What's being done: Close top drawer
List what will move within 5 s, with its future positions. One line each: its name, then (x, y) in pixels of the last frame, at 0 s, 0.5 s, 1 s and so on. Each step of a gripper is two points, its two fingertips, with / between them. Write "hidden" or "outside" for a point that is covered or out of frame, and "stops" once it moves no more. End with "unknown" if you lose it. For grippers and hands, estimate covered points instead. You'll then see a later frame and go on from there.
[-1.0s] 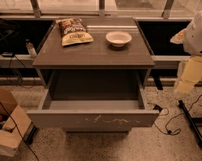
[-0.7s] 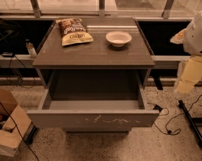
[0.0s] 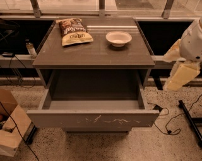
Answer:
gray scratched drawer: (94, 101) (94, 101) (94, 101) (94, 101) (94, 101) (94, 98) (95, 94) (94, 90) (94, 89) (95, 86) (95, 81)
robot gripper with yellow fingers: (167, 89)/(164, 59) (153, 101)/(150, 92) (145, 116)/(143, 109) (138, 126)/(136, 121) (131, 126)/(129, 121) (128, 120)/(127, 117) (126, 114)/(124, 111) (124, 106)/(123, 103) (122, 103)/(122, 100) (120, 101)/(120, 98) (118, 97)/(117, 95)

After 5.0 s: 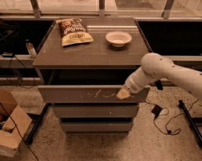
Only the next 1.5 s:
robot gripper with yellow fingers: (118, 97)/(117, 95) (119, 97)/(118, 94) (118, 100)/(118, 93) (116, 105)/(117, 93)

